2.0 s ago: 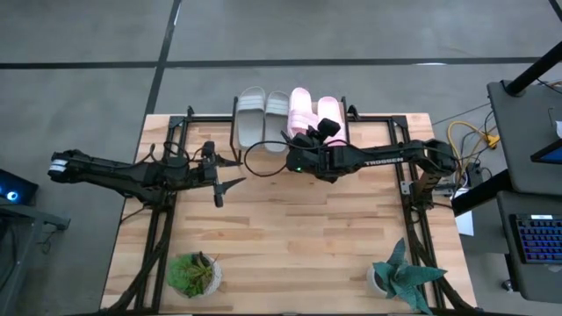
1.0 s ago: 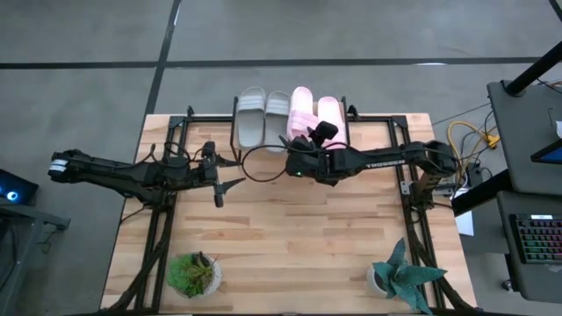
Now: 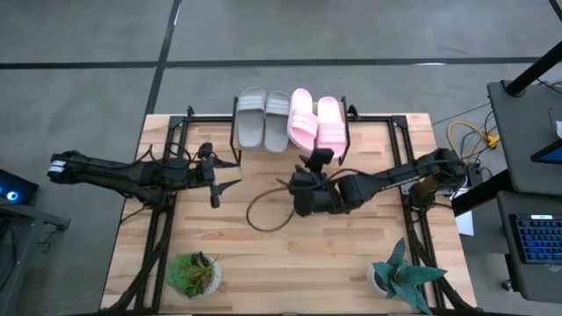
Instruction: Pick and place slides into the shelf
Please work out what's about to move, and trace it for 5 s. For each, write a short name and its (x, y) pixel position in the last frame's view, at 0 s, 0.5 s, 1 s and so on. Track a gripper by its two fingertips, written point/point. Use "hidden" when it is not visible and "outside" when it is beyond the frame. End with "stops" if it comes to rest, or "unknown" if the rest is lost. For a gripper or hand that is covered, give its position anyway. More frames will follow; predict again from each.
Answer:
pink slide sandal: (302, 120) (302, 120) (302, 120) (301, 121) (297, 122) (289, 127) (267, 190) (299, 176) (295, 171) (291, 166) (289, 162)
robot's right gripper: (297, 161)/(300, 154) (301, 158)/(306, 146) (302, 150)/(308, 139) (305, 143)/(306, 142) (304, 142)/(304, 141) (299, 154)/(299, 153) (285, 204)/(286, 202) (312, 197)/(313, 196) (302, 188)/(302, 187) (303, 194)/(303, 193) (302, 182)/(302, 181)

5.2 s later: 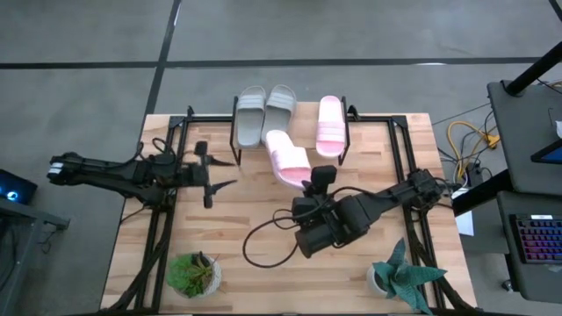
pink slide sandal: (288, 161) (289, 176) (290, 178) (287, 177) (278, 174) (268, 170) (269, 170) (272, 172) (276, 173) (280, 173) (285, 167)
robot's left gripper: (234, 164)/(236, 177) (257, 172)/(258, 182) (274, 163)/(275, 173) (274, 165)/(274, 168) (262, 162)/(262, 165) (253, 160)/(253, 162) (254, 159)/(254, 162) (256, 161)/(257, 163) (266, 165)/(266, 167) stops
robot's right gripper: (303, 182)/(303, 181) (306, 196)/(307, 195) (307, 201)/(308, 199) (307, 201)/(308, 199) (326, 211)/(327, 207) (336, 254)/(336, 249) (306, 260)/(304, 251) (294, 231)/(297, 223) (298, 208)/(300, 200) (295, 198)/(296, 188) (295, 192)/(295, 191)

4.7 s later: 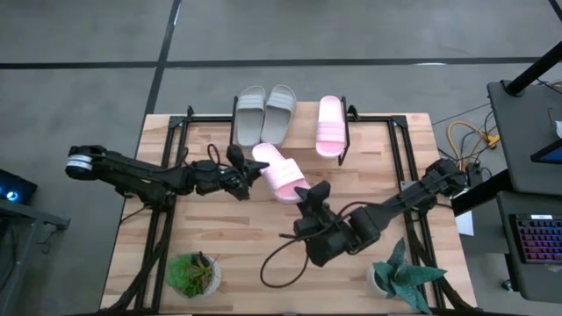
pink slide sandal: (281, 174) (288, 163) (292, 142) (303, 128) (307, 123) (307, 123) (305, 126) (303, 128) (303, 129) (302, 133) (302, 135)
robot's left gripper: (268, 165)/(268, 167) (263, 153)/(265, 161) (234, 137)/(243, 155) (226, 139)/(234, 157) (229, 141)/(237, 159) stops
robot's right gripper: (295, 196)/(295, 187) (298, 186)/(298, 185) (298, 166)/(298, 166) (305, 148)/(306, 148) (310, 142)/(310, 142) (308, 145)/(308, 144) (305, 145)/(305, 145) (305, 152)/(305, 151) (303, 157)/(303, 155) (300, 162)/(302, 155) (296, 172)/(299, 161)

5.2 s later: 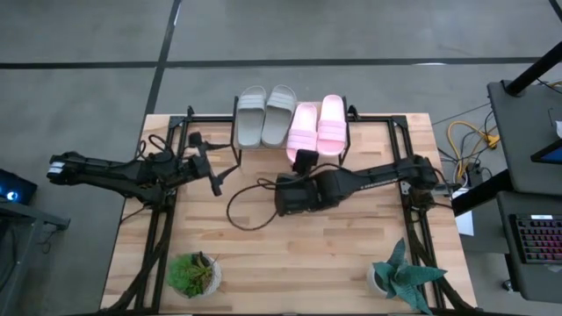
robot's left gripper: (232, 144)/(238, 162) (233, 153)/(238, 172) (233, 152)/(239, 171) (235, 154)/(240, 173) (235, 156)/(240, 174) (236, 157)/(240, 176) (243, 188)/(242, 189) (225, 179)/(225, 179) (220, 184)/(220, 184) (223, 189)/(223, 189) (223, 189)/(223, 189)
robot's right gripper: (290, 176)/(292, 166) (311, 208)/(311, 207) (317, 202)/(317, 202) (334, 160)/(334, 160) (355, 175)/(355, 175) (357, 183)/(357, 183) stops

